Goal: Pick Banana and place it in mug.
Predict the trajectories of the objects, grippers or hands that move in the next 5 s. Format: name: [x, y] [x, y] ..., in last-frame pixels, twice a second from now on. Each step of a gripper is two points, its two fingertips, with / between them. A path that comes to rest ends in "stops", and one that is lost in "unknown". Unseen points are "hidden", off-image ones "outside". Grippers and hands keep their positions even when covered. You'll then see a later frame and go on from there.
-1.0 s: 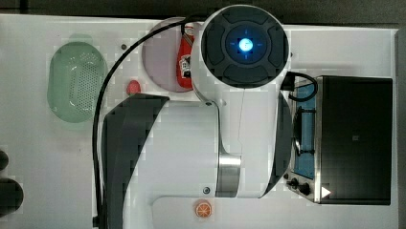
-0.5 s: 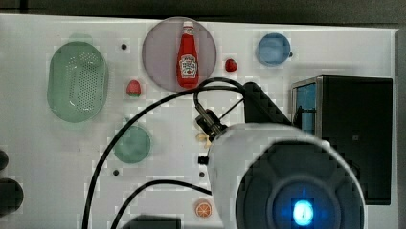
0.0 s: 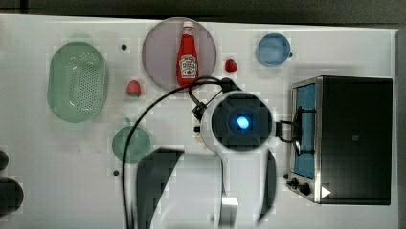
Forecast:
peeled yellow toy banana: [210, 135] hidden hidden [210, 135] [207, 136] [206, 136] hidden [127, 164] hidden hidden hidden
gripper: [232, 146]/[206, 119] [228, 161]/[204, 151] [232, 140]/[206, 134] [225, 133]/[206, 130] [218, 136]/[207, 135] [218, 135]/[206, 133] [195, 129]/[179, 126] [147, 149]/[132, 144] [120, 152]/[106, 146] [139, 154]/[117, 143] [141, 156]/[115, 142]

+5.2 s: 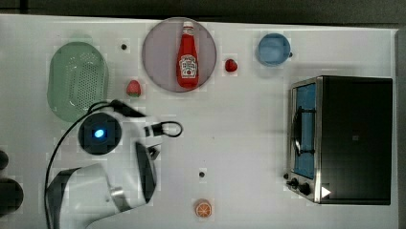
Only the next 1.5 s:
gripper: [150, 149]/[124, 133] [209, 124]/[183, 95] [278, 155]/[254, 114] [258, 155]/[231, 117]

